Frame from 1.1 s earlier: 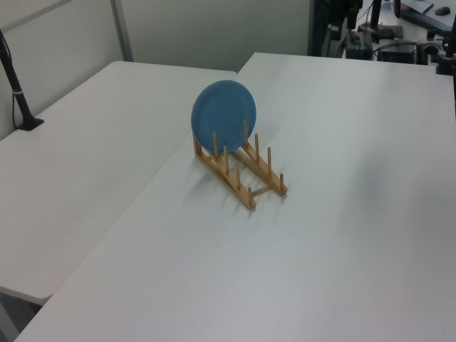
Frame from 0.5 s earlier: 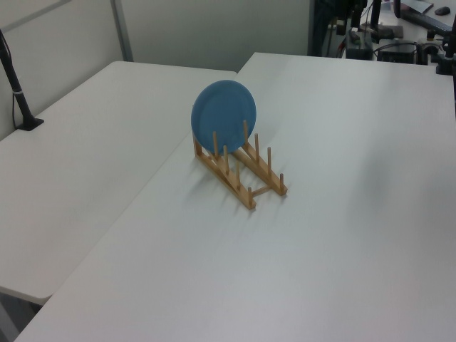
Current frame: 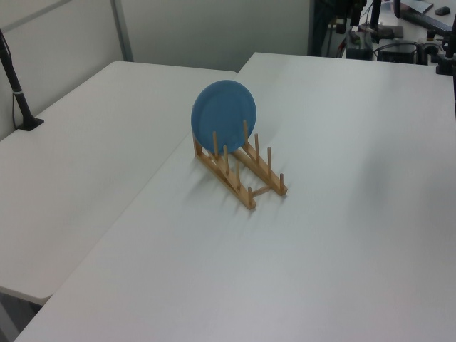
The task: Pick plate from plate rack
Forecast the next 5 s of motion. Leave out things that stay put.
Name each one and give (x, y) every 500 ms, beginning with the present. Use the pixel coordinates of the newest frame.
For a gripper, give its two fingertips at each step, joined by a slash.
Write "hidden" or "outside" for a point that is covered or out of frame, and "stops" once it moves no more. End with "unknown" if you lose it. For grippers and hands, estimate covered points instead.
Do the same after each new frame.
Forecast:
blue plate: (224, 117) (224, 117) (224, 117) (224, 117) (224, 117) (224, 117) (224, 117) (224, 117) (219, 116) (208, 110) (206, 93)
gripper: (354, 27)/(341, 34) (353, 30)/(339, 37) (344, 36)/(333, 44) (321, 35)/(310, 45) (289, 19)/(281, 36) (249, 55)/(247, 77) (234, 65)/(232, 86) (223, 71)/(221, 89) (218, 76)/(217, 84) (217, 78)/(217, 80) (216, 57)/(215, 60)

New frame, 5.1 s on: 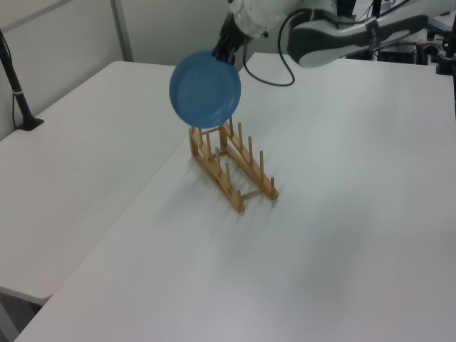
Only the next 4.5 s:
blue plate: (205, 90) (215, 50) (244, 50) (282, 82) (316, 111) (318, 135) (320, 138) stops
gripper: (216, 52)/(216, 55) (236, 4)/(235, 6) (268, 29)/(267, 30) (308, 67)/(307, 67) (330, 96)/(329, 96) (329, 119)/(328, 119) (333, 120)/(330, 122) (326, 99)/(317, 104) (329, 62)/(317, 72) (338, 56)/(322, 67)

